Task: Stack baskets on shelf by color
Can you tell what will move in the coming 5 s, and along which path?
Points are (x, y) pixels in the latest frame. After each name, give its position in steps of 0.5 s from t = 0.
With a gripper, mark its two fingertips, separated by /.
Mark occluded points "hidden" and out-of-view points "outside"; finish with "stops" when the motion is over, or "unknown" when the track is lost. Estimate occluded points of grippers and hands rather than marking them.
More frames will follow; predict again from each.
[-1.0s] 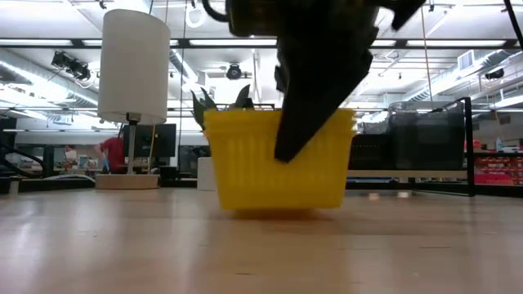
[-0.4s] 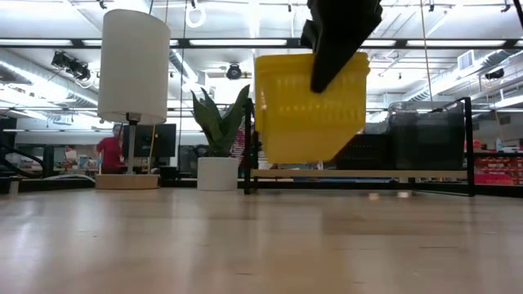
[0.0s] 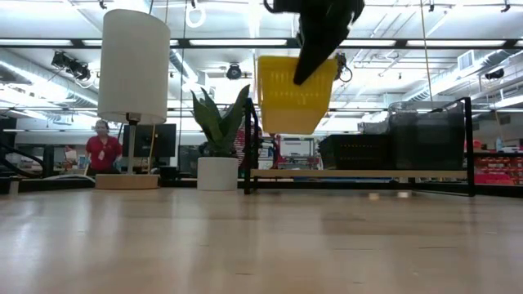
yellow plastic basket: (296, 93) (290, 107) (287, 143) (288, 149) (288, 149) (286, 149) (284, 149) stops
robot's left gripper: outside outside outside outside (176, 33)/(176, 33) (188, 8)/(189, 7) (187, 5)/(188, 4) outside (170, 9)/(170, 8) (159, 44)/(159, 44) (153, 72)/(153, 72)
robot's right gripper: (297, 82)/(297, 82) (291, 98)/(291, 99) (285, 137)/(285, 137) (285, 122)/(288, 124) (304, 91)/(309, 96) (319, 134)/(321, 130) (311, 133)/(312, 130) (302, 119)/(304, 119) (310, 55)/(311, 63) (336, 23)/(336, 29) (368, 55)/(368, 56)

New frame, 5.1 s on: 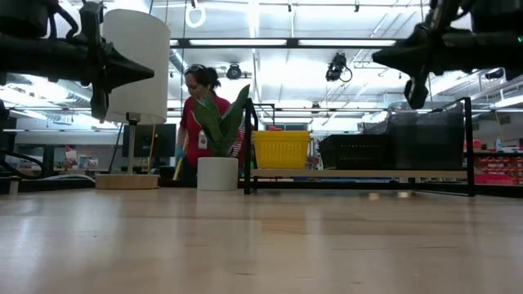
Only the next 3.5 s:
robot's left gripper: (153, 73)/(153, 73) (151, 93)/(151, 93) (147, 113)/(148, 111) stops
robot's right gripper: (370, 58)/(370, 58) (386, 66)/(386, 66) (391, 95)/(391, 96) stops

